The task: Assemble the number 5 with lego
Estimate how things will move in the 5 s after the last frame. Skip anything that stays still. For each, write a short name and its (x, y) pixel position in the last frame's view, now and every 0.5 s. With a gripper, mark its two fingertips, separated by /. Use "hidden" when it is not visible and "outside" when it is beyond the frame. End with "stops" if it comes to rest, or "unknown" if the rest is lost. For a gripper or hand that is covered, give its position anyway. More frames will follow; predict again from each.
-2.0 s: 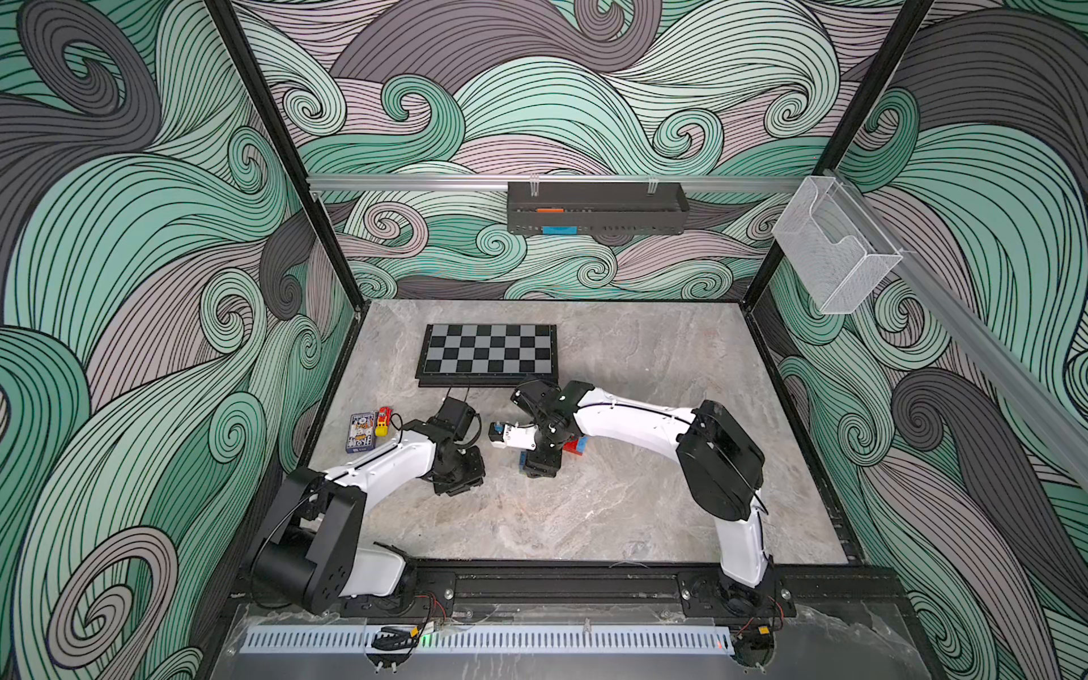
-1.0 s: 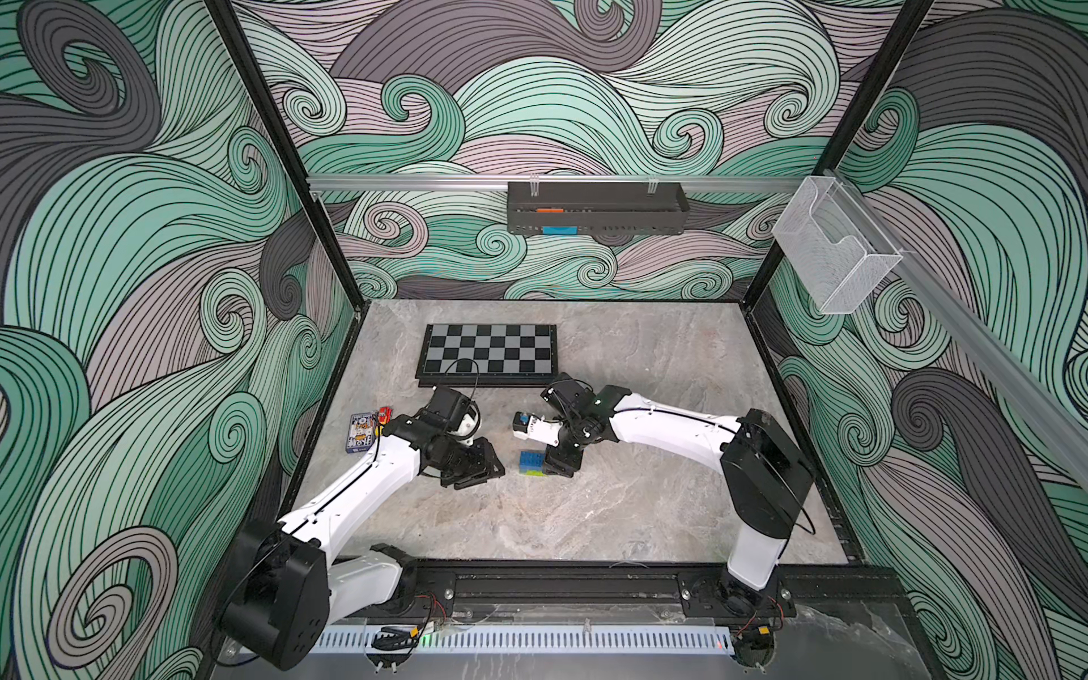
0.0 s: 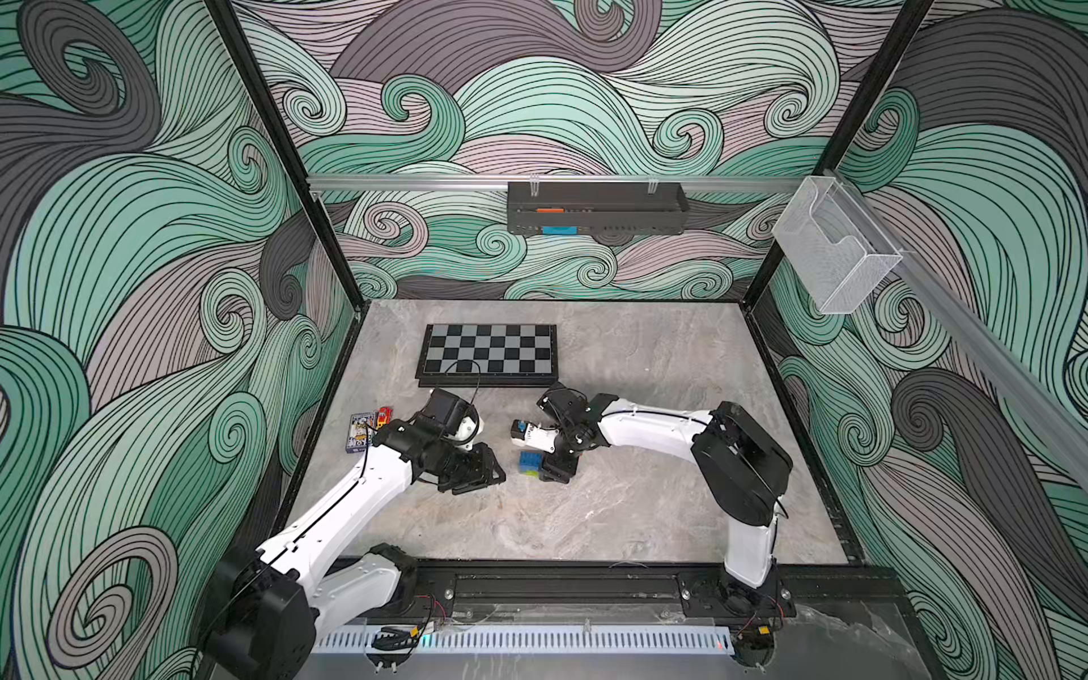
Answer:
blue lego brick: (532, 461) (535, 460) (538, 458) (541, 457) (570, 447) (599, 437) (606, 436) (606, 439) (596, 432) (589, 423) (589, 416)
green lego piece: (534, 471) (535, 470) (537, 469) (539, 467) (567, 457) (595, 447) (601, 447) (601, 449) (591, 442) (584, 433) (584, 426)
robot's left gripper: (488, 484)/(505, 479) (487, 483)/(504, 478) (487, 483)/(503, 479) (485, 483)/(502, 478) (494, 481)/(511, 477) (520, 449)/(540, 443) (540, 437)/(559, 431) (549, 436)/(566, 432) (553, 439)/(571, 436) (522, 455)/(542, 452) (537, 471)/(556, 471)
robot's right gripper: (543, 479)/(550, 453) (542, 479)/(548, 457) (541, 476)/(545, 463) (552, 474)/(556, 461) (587, 463)/(595, 451) (607, 455)/(616, 445) (610, 460)/(620, 451) (609, 461)/(619, 452) (598, 454)/(607, 444) (587, 444)/(593, 433) (585, 436)/(592, 425)

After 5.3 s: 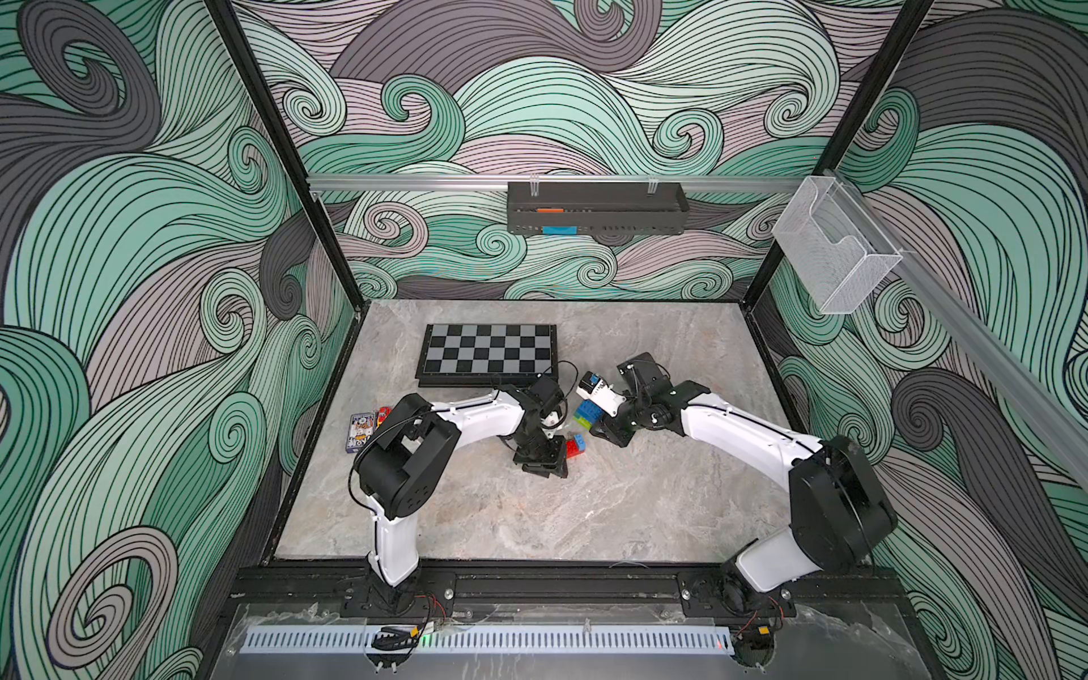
blue lego brick: (588, 411) (581, 419) (574, 427) (569, 431) (569, 429) (569, 424) (571, 426) (569, 428) stops
green lego piece: (583, 422) (576, 429) (569, 437) stops
robot's left gripper: (549, 474)/(565, 475) (537, 455)/(556, 457) (529, 447)/(549, 450) (511, 460)/(532, 462) (508, 464)/(528, 466) (507, 465)/(527, 466) (502, 466)/(523, 467) stops
robot's right gripper: (592, 432)/(599, 421) (590, 431)/(597, 421) (580, 443)/(587, 432) (577, 455)/(583, 444) (576, 447)/(583, 436) stops

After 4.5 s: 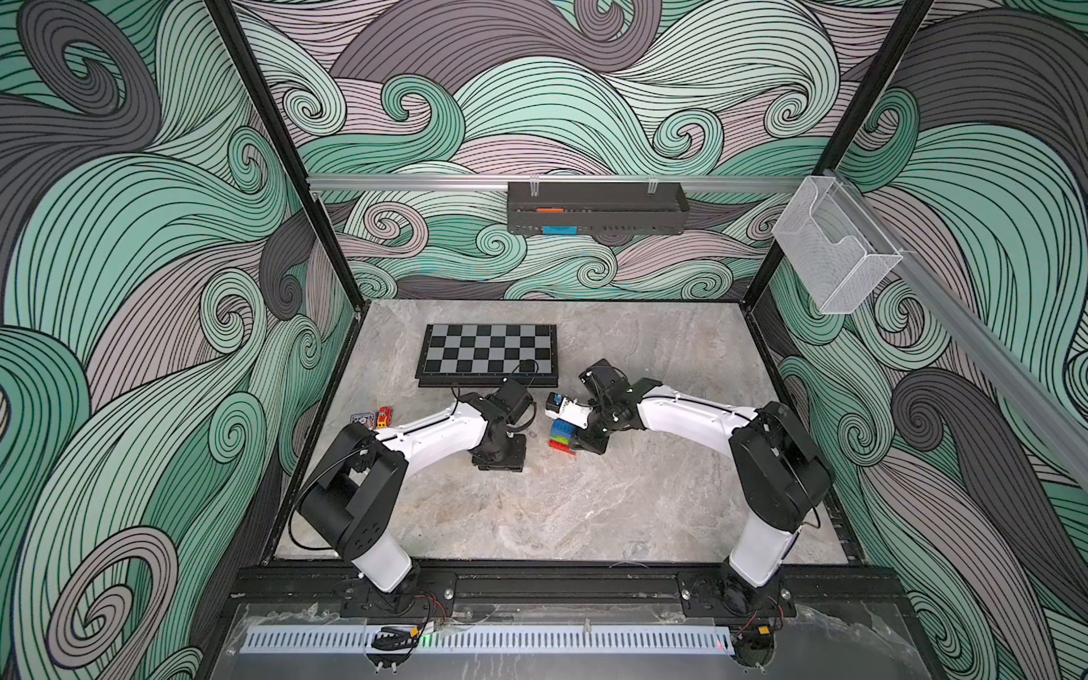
green lego piece: (561, 439) (561, 439) (563, 442) (567, 450) (569, 454) stops
robot's left gripper: (499, 465)/(519, 466) (497, 466)/(518, 467) (497, 465)/(517, 465) (504, 458)/(526, 457) (510, 447)/(530, 444) (520, 444)/(544, 438) (544, 447)/(565, 437) (554, 445)/(571, 434) stops
robot's right gripper: (572, 448)/(576, 436) (572, 448)/(576, 436) (575, 449)/(580, 437) (578, 461)/(582, 448) (581, 470)/(588, 452) (588, 463)/(600, 437) (593, 464)/(609, 439) (591, 464)/(606, 439) (591, 464)/(606, 439) (588, 466)/(603, 441) (592, 471)/(609, 457)

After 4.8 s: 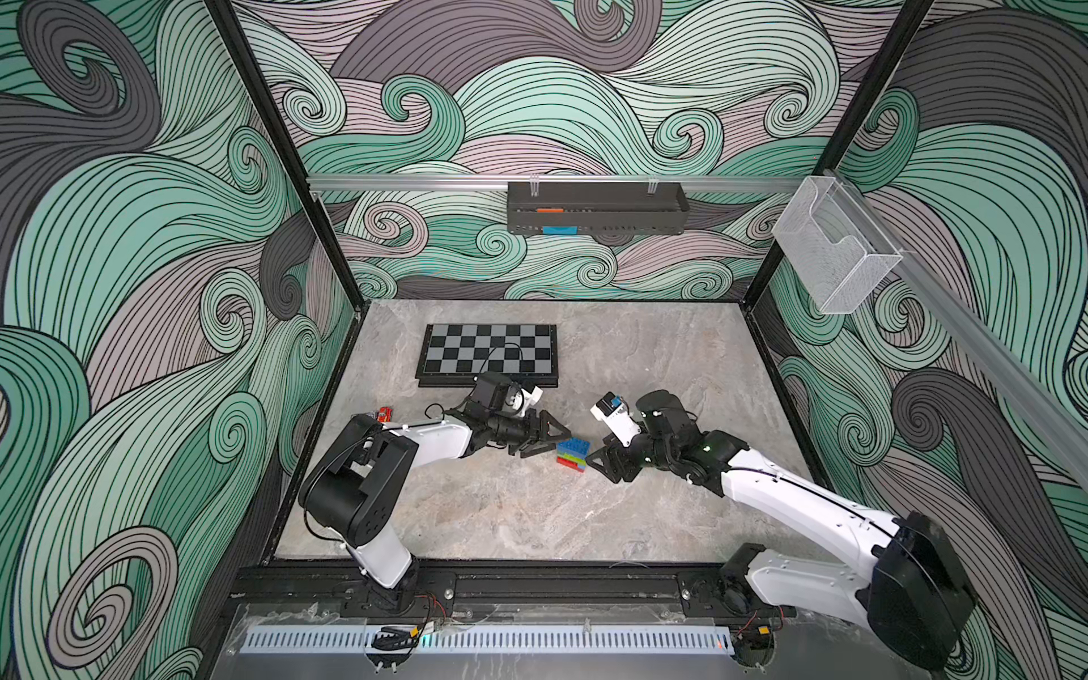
blue lego brick: (575, 445) (575, 445) (575, 445) (575, 445) (575, 445) (574, 445) (573, 445) (572, 445) (572, 445) (560, 455) (542, 470)
green lego piece: (573, 457) (573, 457) (573, 457) (573, 457) (573, 457) (573, 457) (573, 457) (572, 457) (572, 457) (561, 459) (543, 462)
robot's left gripper: (556, 446)/(570, 436) (544, 434)/(558, 424) (534, 439)/(550, 428) (532, 441)/(548, 430) (531, 440)/(547, 430) (531, 440)/(547, 430) (529, 439)/(544, 429) (510, 447)/(530, 437) (504, 454)/(525, 445) stops
robot's right gripper: (587, 462)/(604, 443) (589, 467)/(605, 458) (597, 462)/(612, 466) (589, 455)/(602, 464) (587, 455)/(599, 464) (587, 455)/(598, 463) (591, 447)/(605, 453) (583, 438)/(598, 425) (573, 458)/(585, 437) (567, 458)/(578, 436) (568, 451)/(580, 426)

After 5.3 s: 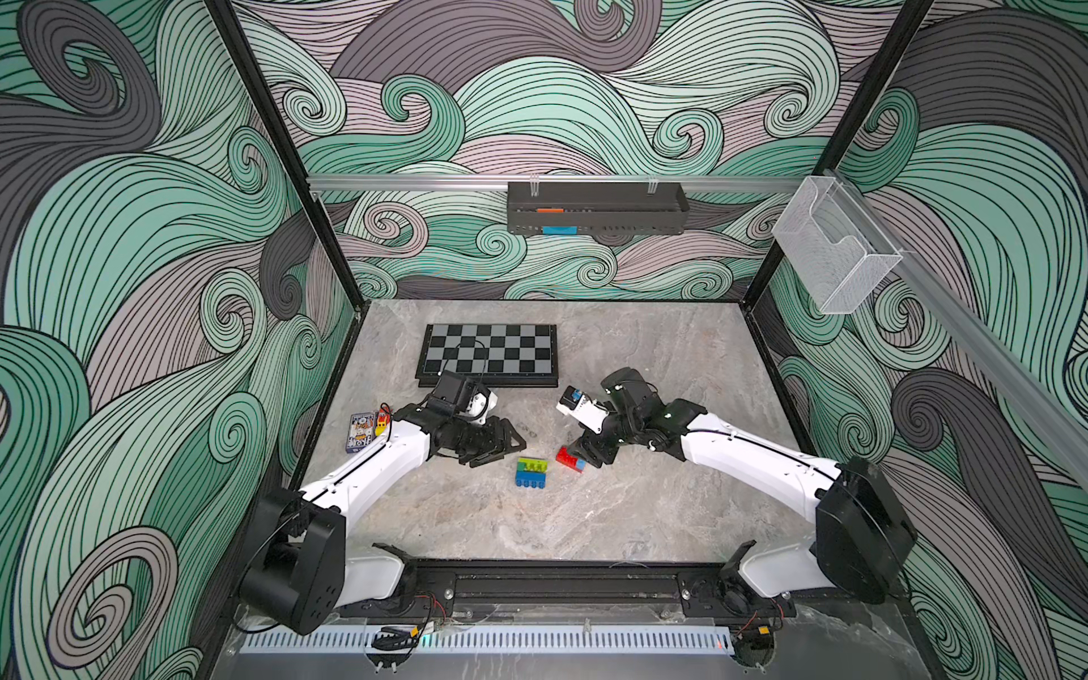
robot's left gripper: (503, 455)/(524, 446) (496, 460)/(518, 450) (486, 468)/(508, 459) (483, 467)/(505, 457) (481, 466)/(503, 456) (479, 454)/(501, 441) (505, 445)/(520, 430) (518, 444)/(526, 435) (519, 446)/(526, 438) (513, 457)/(521, 447) (510, 452)/(519, 442)
robot's right gripper: (568, 452)/(580, 426) (551, 473)/(561, 447) (532, 467)/(540, 452) (532, 469)/(538, 456) (533, 464)/(535, 460) (534, 454)/(536, 451) (532, 455)/(533, 451) (529, 452)/(531, 448) (527, 455)/(535, 439) (530, 472)/(544, 432) (514, 495)/(528, 450)

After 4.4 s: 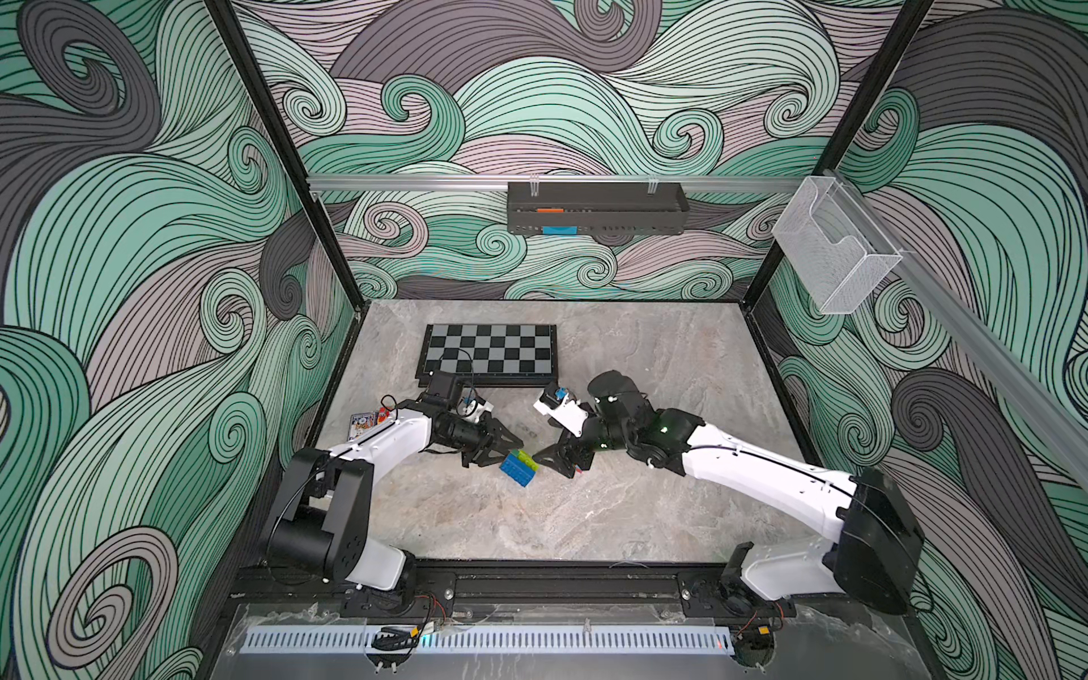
blue lego brick: (517, 471) hidden hidden hidden hidden hidden hidden (537, 479) stops
robot's left gripper: (514, 456)/(522, 446) (511, 451)/(519, 441) (510, 452)/(518, 440) (509, 450)/(517, 439) (507, 454)/(515, 443) (504, 475)/(513, 463) (498, 470)/(513, 454) (481, 466)/(497, 450) (469, 473)/(489, 458) stops
robot's right gripper: (534, 459)/(549, 424) (518, 497)/(531, 451) (509, 471)/(523, 437) (519, 461)/(527, 445) (518, 464)/(526, 450) (516, 484)/(523, 471) (517, 477)/(530, 458) (523, 460)/(540, 438) (550, 506)/(570, 481) (533, 468)/(548, 454) (531, 462)/(547, 444)

